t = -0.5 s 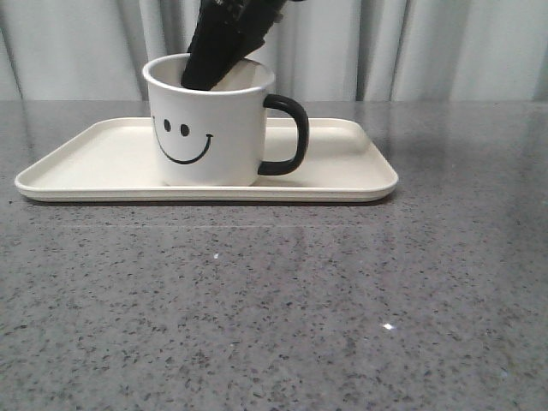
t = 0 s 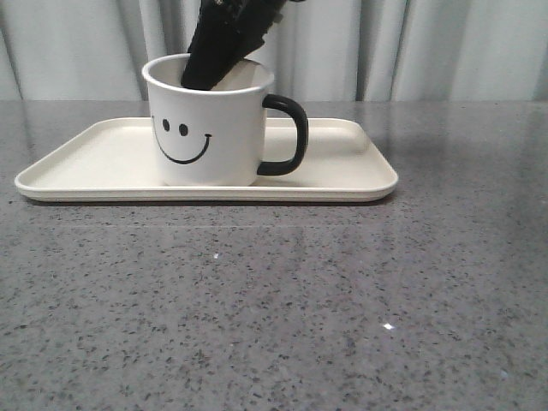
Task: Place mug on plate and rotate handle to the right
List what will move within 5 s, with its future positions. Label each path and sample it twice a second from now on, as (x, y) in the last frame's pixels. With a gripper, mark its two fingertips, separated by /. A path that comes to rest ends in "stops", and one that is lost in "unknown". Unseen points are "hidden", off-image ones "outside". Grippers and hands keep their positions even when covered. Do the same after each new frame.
black robot gripper: (190, 96)/(183, 89) (188, 98)/(182, 92) (187, 101)/(180, 94) (158, 55)/(140, 42) outside outside outside outside outside outside outside

